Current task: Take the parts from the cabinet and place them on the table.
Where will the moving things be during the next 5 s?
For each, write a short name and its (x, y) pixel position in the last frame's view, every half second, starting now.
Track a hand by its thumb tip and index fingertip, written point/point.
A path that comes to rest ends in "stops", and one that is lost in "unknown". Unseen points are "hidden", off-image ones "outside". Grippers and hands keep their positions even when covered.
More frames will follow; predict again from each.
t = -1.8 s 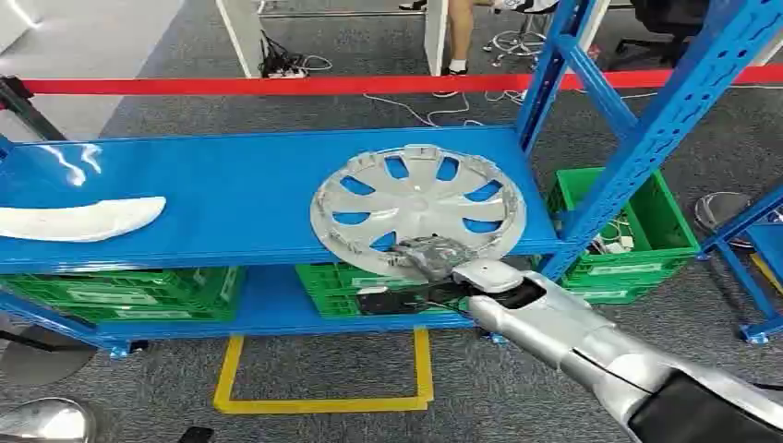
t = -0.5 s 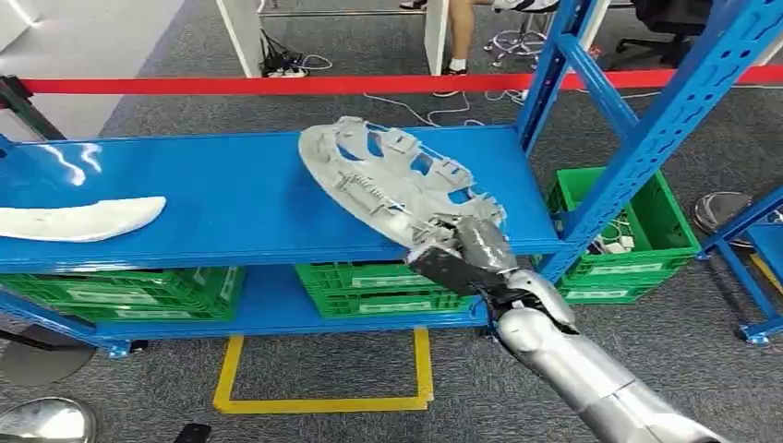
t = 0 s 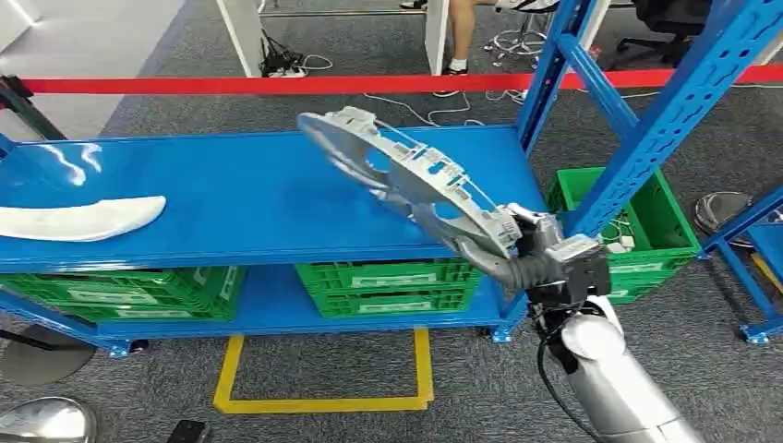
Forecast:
grey plastic hubcap: (410, 186) (369, 169) (363, 163) (365, 165) (336, 187) (352, 175) (375, 164) (400, 156) (425, 167) (461, 188) (468, 205)
right robot hand: (459, 241)/(499, 209) (497, 239)/(529, 188) (514, 245)/(546, 185) (514, 246)/(547, 186) (503, 263)/(529, 198) (510, 255)/(543, 191) (524, 245)/(558, 185) (538, 238)/(575, 181) (555, 248)/(598, 195) (579, 269)/(623, 219) (582, 283)/(627, 233)

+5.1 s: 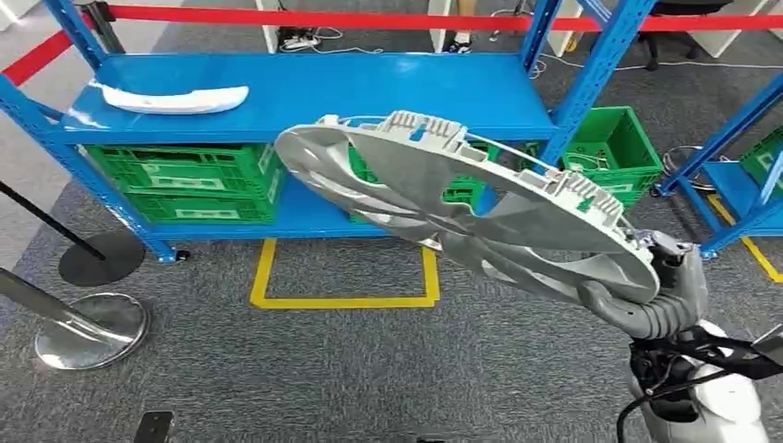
grey plastic hubcap: (467, 208) (486, 214) (495, 207) (499, 210) (490, 248) (484, 272) (484, 273) (504, 253) (525, 245) (544, 248) (558, 267)
right robot hand: (581, 286)/(626, 236) (595, 292)/(636, 241) (604, 287)/(649, 235) (606, 291)/(653, 241) (596, 337)/(634, 285) (589, 366)/(624, 313) (588, 369)/(628, 317) (612, 345)/(658, 293) (635, 338)/(683, 284) (652, 346)/(701, 290) (662, 366)/(713, 308)
left hand of person on stool: outside outside outside outside outside outside outside (83, 2)/(103, 4) (147, 2)/(164, 3) (254, 1)/(267, 2) (369, 1)/(383, 2)
right hand of person on stool: outside outside outside outside (131, 182)/(142, 177) (175, 168)/(186, 164) (249, 145)/(260, 143) (316, 129)/(326, 129) (391, 135)/(402, 135) (475, 153)/(486, 154) (556, 167)/(569, 171)

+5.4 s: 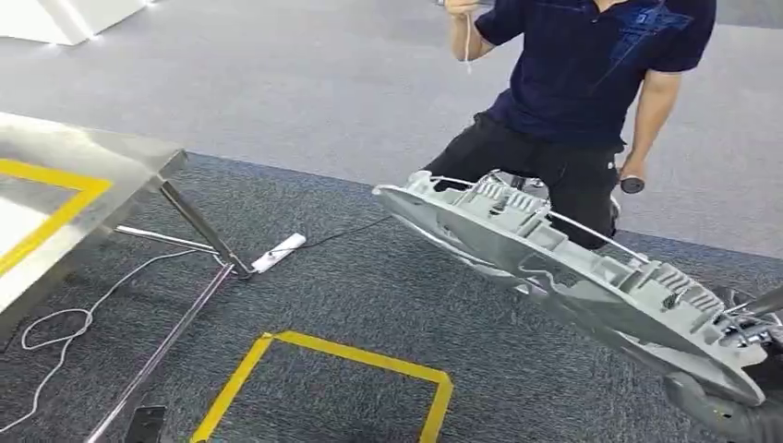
grey plastic hubcap: (569, 281) (571, 274) (572, 267) (580, 269) (589, 270) (599, 264) (610, 265) (643, 262) (704, 256) (755, 217) (769, 166)
right robot hand: (669, 382)/(722, 322) (670, 372)/(724, 318) (670, 362)/(726, 314) (675, 359)/(730, 313) (679, 356)/(735, 311) (684, 350)/(740, 303) (694, 349)/(751, 303) (697, 345)/(759, 303) outside outside outside
left hand of person on stool: (460, 1)/(476, 1) (583, 2)/(599, 5) (707, 2)/(723, 9) outside outside outside outside outside outside outside outside
left hand of laptop user: outside outside outside outside (74, 23)/(64, 28) (127, 16)/(119, 21) outside outside outside outside outside

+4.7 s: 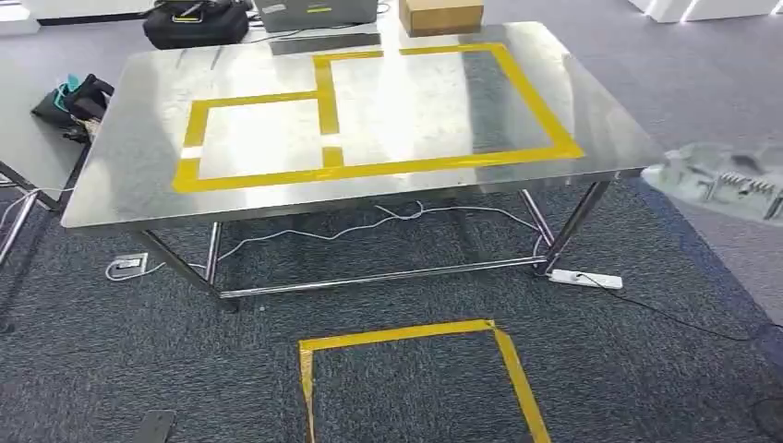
grey plastic hubcap: (773, 192) (766, 149) (746, 190) (746, 193) (745, 194) (743, 194) (741, 193) (738, 199) (702, 205) (623, 217) (544, 229)
left hand of laptop user: outside outside outside (234, 4)/(226, 7) (233, 6)/(225, 11) (233, 8)/(224, 15) (236, 6)/(226, 13) (243, 20)/(231, 29) (228, 30)/(215, 38) (230, 34)/(215, 42) (231, 39)/(215, 47)

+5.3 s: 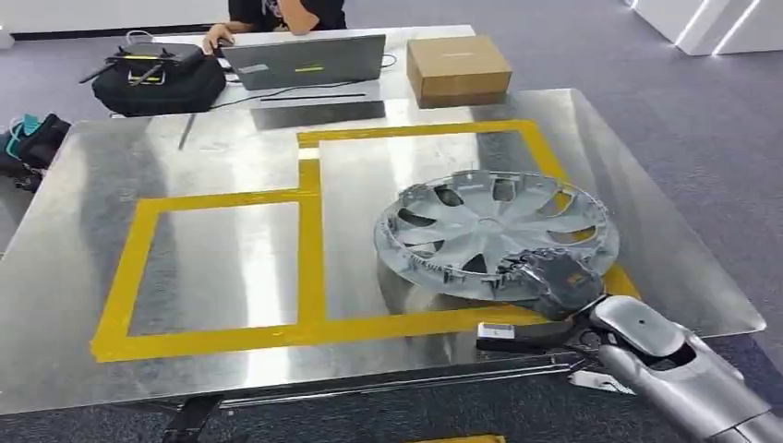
grey plastic hubcap: (497, 236) (482, 230) (471, 225) (468, 224) (465, 217) (462, 210) (456, 210) (453, 215) stops
right robot hand: (509, 289)/(502, 261) (501, 285)/(493, 258) (493, 282)/(485, 256) (489, 281)/(482, 252) (487, 275)/(488, 236) (485, 268)/(493, 219) (477, 261)/(493, 202) (485, 263)/(482, 233) (492, 261)/(494, 204) (514, 269)/(533, 203) (536, 277)/(571, 202)

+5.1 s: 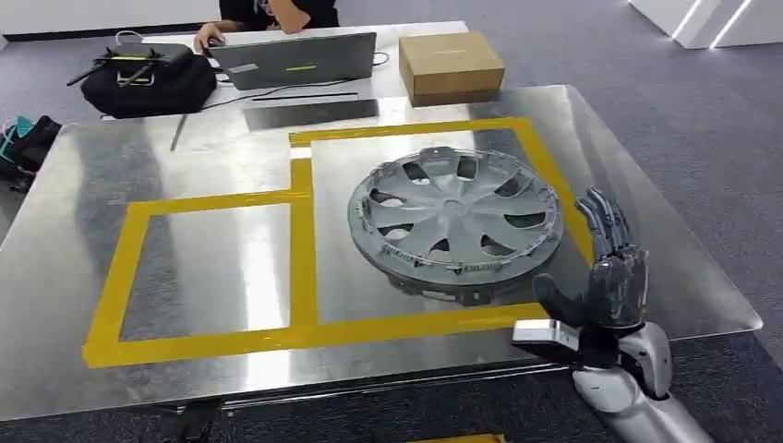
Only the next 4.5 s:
grey plastic hubcap: (455, 217) (460, 204) (464, 191) (469, 177) (450, 154) (473, 138) (470, 115) (449, 98) (397, 92) (335, 88)
right robot hand: (541, 279)/(579, 202) (555, 284)/(596, 203) (570, 290)/(614, 204) (585, 295)/(631, 206) (629, 288)/(667, 208) (646, 291)/(680, 214) (655, 289)/(684, 212) (668, 292)/(692, 214) (681, 299)/(701, 221) (688, 302)/(703, 223)
left hand of laptop user: (224, 40)/(207, 48) (231, 35)/(215, 42) (239, 30)/(224, 37) (246, 24)/(232, 32) (234, 20)/(221, 27) (262, 7)/(250, 12) outside outside outside (104, 6)/(94, 11)

